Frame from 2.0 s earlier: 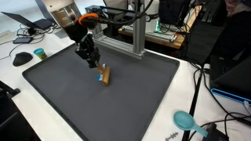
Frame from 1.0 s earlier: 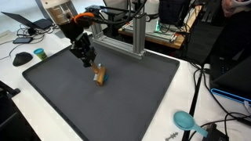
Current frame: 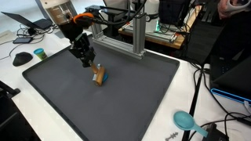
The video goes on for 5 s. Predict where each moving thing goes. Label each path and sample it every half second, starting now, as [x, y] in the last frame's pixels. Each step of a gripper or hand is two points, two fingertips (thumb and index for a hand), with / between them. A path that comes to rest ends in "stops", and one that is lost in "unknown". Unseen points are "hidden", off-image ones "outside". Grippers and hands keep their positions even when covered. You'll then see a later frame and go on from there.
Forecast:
wooden roller: [98, 74] [98, 74] [97, 74] [96, 74] [94, 75] [90, 75] [89, 74] [91, 69] [96, 69] [101, 69] [101, 70]
gripper: [90, 57]/[87, 62] [90, 57]/[87, 62] [89, 57]/[87, 62] [89, 57]/[86, 62] [87, 57]/[85, 63] [83, 59]/[81, 64] [82, 57]/[80, 62] [82, 48]/[83, 53] [87, 48]/[91, 52] [94, 51]/[100, 54] [95, 53]/[101, 56]

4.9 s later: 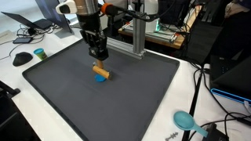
wooden roller: [101, 70] [100, 72] [98, 74] [99, 74] [99, 74] [99, 74] [99, 74] [99, 74] stops
gripper: [95, 52]/[101, 55] [92, 56]/[98, 59] [92, 57]/[98, 60] [92, 57]/[98, 60] [91, 58]/[97, 61] stops

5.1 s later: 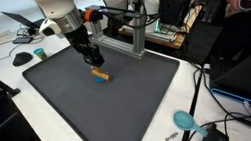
wooden roller: [101, 73] [101, 73] [102, 72] [102, 72] [102, 72] [102, 72] [102, 72] [101, 73] [99, 74] [94, 80] [92, 82]
human hand: [238, 3]/[239, 10] [238, 3]/[239, 10] [238, 3]/[239, 10] [239, 3]/[240, 10] [241, 3]/[243, 10] [242, 3]/[244, 10] [243, 3]/[245, 10] [243, 2]/[246, 9] [244, 2]/[246, 9] [244, 2]/[246, 8] outside
gripper: [90, 59]/[97, 62] [90, 59]/[97, 61] [91, 59]/[98, 61] [91, 58]/[98, 61] [91, 59]/[98, 61] [91, 59]/[98, 62] [91, 60]/[97, 62] [90, 60]/[97, 62] [89, 60]/[95, 63] [84, 66]/[91, 68] [83, 65]/[88, 68]

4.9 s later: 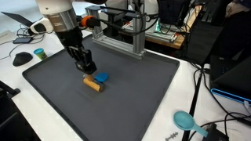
wooden roller: [92, 83] [93, 76] [97, 71] [99, 71] [99, 72] [100, 73] stops
gripper: [83, 66]/[89, 69] [84, 58]/[87, 61] [88, 50]/[88, 55] [91, 52]/[90, 57] [92, 53]/[91, 58] [93, 55]/[92, 60] [92, 56]/[92, 61] [91, 57]/[91, 62] [91, 57]/[90, 63] stops

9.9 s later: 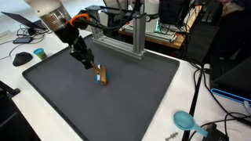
wooden roller: [101, 74] [93, 75] [85, 76] [86, 75] [86, 73] [90, 71] [97, 69] [101, 70] [101, 74] stops
gripper: [89, 58]/[89, 64] [89, 58]/[88, 64] [77, 60]/[75, 65] [69, 60]/[67, 65] [75, 56]/[74, 61] [87, 49]/[87, 53] [95, 46]/[96, 51] [99, 49]/[99, 54] [98, 54]/[99, 59] stops

